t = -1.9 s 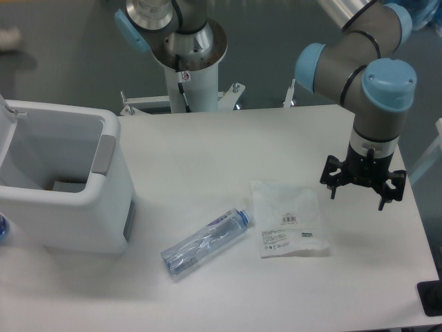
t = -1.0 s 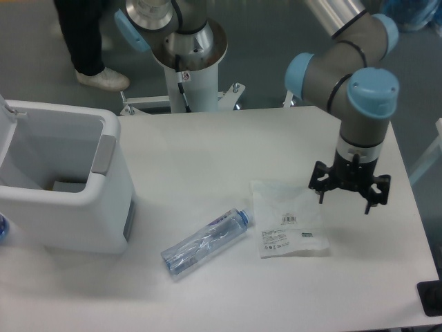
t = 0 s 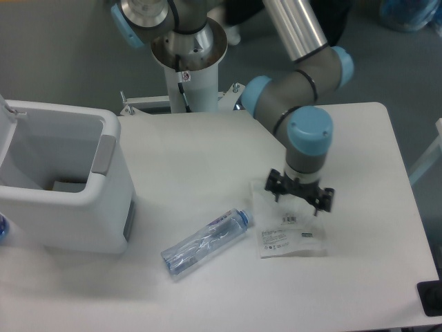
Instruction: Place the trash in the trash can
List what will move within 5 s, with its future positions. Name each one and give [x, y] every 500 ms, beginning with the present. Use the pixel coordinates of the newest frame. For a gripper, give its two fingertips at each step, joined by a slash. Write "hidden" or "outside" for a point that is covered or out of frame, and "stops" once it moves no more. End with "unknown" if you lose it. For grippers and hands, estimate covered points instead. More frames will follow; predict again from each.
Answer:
white plastic bag: [289, 219] [289, 219] [288, 219] [288, 218] [278, 213] [278, 218] [284, 230] [302, 270] [228, 244] [145, 180] [81, 126]
gripper: [305, 206]/[271, 193] [344, 247]/[306, 233] [341, 257]/[308, 236] [333, 253]/[303, 230] [315, 233]/[315, 233] [311, 235]/[311, 235] [329, 231]/[329, 231] [331, 225]/[331, 225] [274, 188]/[274, 188] [172, 114]/[172, 114] [99, 58]/[99, 58]

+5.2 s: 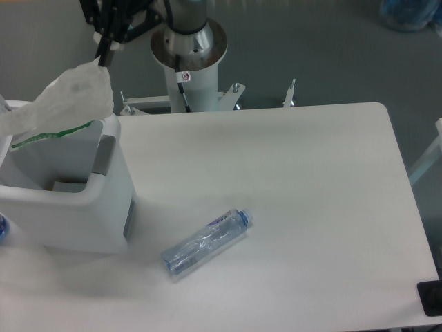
white plastic bag: [59, 108] [50, 123] [52, 150] [65, 183] [66, 187] stops
gripper: [100, 65]/[100, 65] [83, 81]/[83, 81] [88, 101]/[70, 89] [133, 120]/[87, 95] [225, 156]/[173, 139] [265, 225]/[218, 207] [271, 248]/[232, 228] [229, 259]/[195, 235] [206, 266]/[178, 239] [198, 268]/[173, 241] [195, 274]/[172, 246]

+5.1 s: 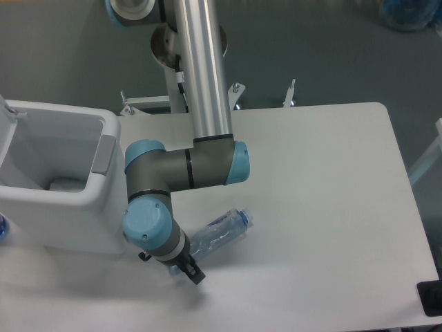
clear plastic bottle: [206, 243] [208, 243] [215, 251] [169, 232] [78, 190] [29, 147] [21, 145] [30, 148] [39, 163] [46, 182] [47, 187]
gripper: [196, 274]/[173, 246] [194, 267]/[180, 251] [201, 275]/[187, 260] [201, 293]/[175, 282] [102, 235]/[72, 211] [8, 153]/outside outside [16, 158]/[0, 133] [32, 170]/[13, 136] [71, 175]/[39, 131] [213, 182]/[164, 148]

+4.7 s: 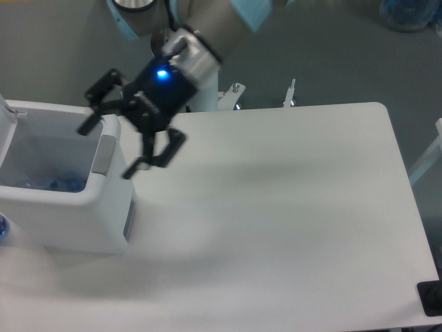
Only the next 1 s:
gripper: [117, 176]/[78, 135] [278, 193]/[226, 169] [342, 216]/[295, 207]

